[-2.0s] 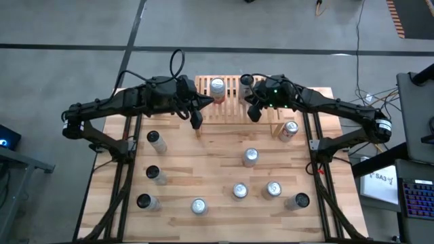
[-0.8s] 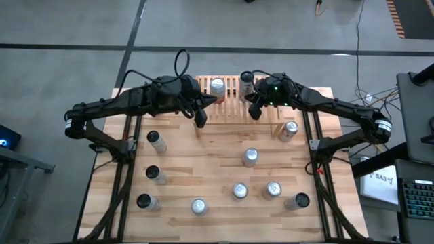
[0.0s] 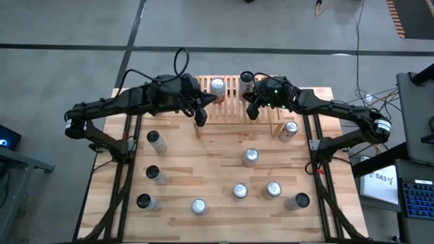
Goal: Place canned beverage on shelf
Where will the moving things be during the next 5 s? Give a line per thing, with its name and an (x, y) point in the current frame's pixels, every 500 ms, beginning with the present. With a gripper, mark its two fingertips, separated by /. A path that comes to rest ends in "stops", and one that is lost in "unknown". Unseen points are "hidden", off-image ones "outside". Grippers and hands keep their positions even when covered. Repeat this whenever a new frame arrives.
tall white can with black lid: (245, 87) (246, 85) (246, 83) (246, 82) (246, 80) (246, 79) (247, 78) stops
robot's right gripper: (242, 96)/(242, 96) (238, 94)/(238, 94) (236, 94)/(236, 94) (240, 97)/(240, 97) (241, 94)/(241, 94) (242, 91)/(242, 91) (243, 90)/(243, 90) (243, 88)/(243, 88) (242, 90)/(242, 90) (242, 86)/(242, 86) (243, 86)/(243, 86)

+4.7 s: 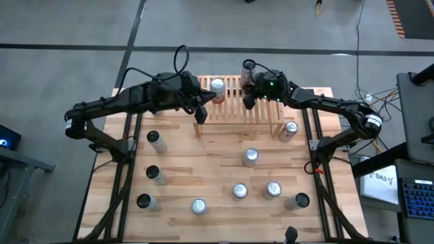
robot's left gripper: (216, 94)/(216, 94) (216, 95)/(216, 95) (219, 96)/(219, 96) (225, 97)/(225, 97) (226, 95)/(226, 95) (226, 95)/(226, 95) (225, 95)/(225, 95) (228, 101)/(228, 101) (212, 137)/(212, 137) (204, 153)/(204, 153) (193, 159)/(193, 159)
robot's right gripper: (242, 86)/(242, 86) (242, 88)/(242, 88) (257, 86)/(257, 86) (269, 95)/(269, 95) (252, 91)/(252, 91) (246, 88)/(246, 88) (253, 87)/(253, 87) (266, 91)/(266, 91) (270, 109)/(270, 109) (256, 147)/(256, 147) (277, 156)/(277, 156)

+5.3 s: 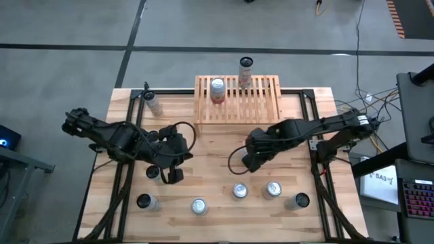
silver and red beverage can: (250, 158) (251, 157) (251, 157) (251, 157) (252, 156) (252, 153) (250, 140) (250, 116) (255, 104) (258, 95) (261, 94)
robot's left gripper: (191, 157)/(191, 157) (189, 159)/(189, 159) (188, 157)/(188, 157) (188, 156)/(188, 156) (189, 154)/(189, 154) (192, 153)/(192, 153) (195, 139)/(195, 139) (195, 118)/(195, 118) (202, 109)/(202, 109) (207, 97)/(207, 97) (206, 89)/(206, 89)
robot's right gripper: (256, 158)/(257, 158) (247, 158)/(259, 152) (246, 155)/(260, 147) (246, 157)/(260, 148) (246, 161)/(259, 153) (246, 161)/(256, 154) (246, 143)/(255, 135) (252, 119)/(259, 112) (258, 106)/(263, 97) (263, 98)/(269, 89) (264, 94)/(271, 85)

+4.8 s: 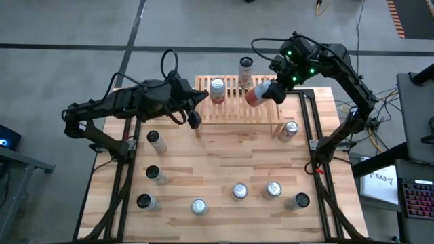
silver and red beverage can: (259, 94) (263, 94) (268, 95) (270, 96) stops
robot's left gripper: (208, 93)/(208, 93) (203, 87)/(203, 87) (201, 86)/(201, 86) (201, 84)/(201, 84) (201, 84)/(201, 84) (201, 84)/(201, 84) (202, 82)/(202, 82) (213, 82)/(213, 82) (235, 82)/(235, 82) (249, 82)/(249, 82) (243, 79)/(243, 79)
robot's right gripper: (263, 97)/(269, 89) (264, 93)/(272, 84) (269, 100)/(276, 91) (271, 102)/(278, 92) (270, 103)/(279, 91) (270, 103)/(279, 91) (268, 91)/(279, 79) (272, 74)/(277, 68) (283, 76)/(283, 76) (270, 87)/(270, 87) (271, 86)/(271, 86)

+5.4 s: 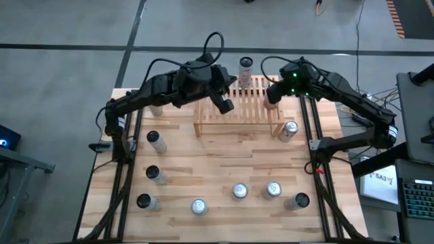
robot's left gripper: (235, 78)/(235, 78) (220, 72)/(220, 72) (204, 69)/(204, 69) (204, 69)/(204, 69) stops
robot's right gripper: (273, 86)/(273, 86) (271, 79)/(271, 79) (270, 100)/(270, 100) (280, 100)/(280, 100) (281, 96)/(281, 96) (280, 81)/(280, 81) (261, 78)/(261, 78) (265, 85)/(265, 85) (267, 88)/(268, 88) (269, 82)/(269, 82) (273, 96)/(273, 96)

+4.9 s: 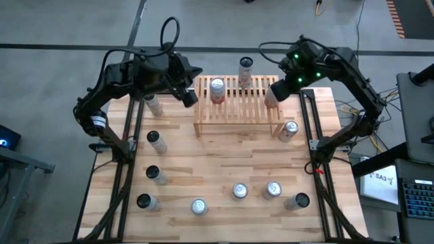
robot's right gripper: (274, 94)/(274, 94) (276, 105)/(276, 105) (284, 100)/(284, 100) (286, 91)/(286, 91) (281, 94)/(281, 94) (284, 90)/(284, 90) (271, 71)/(271, 71) (268, 80)/(268, 80) stops

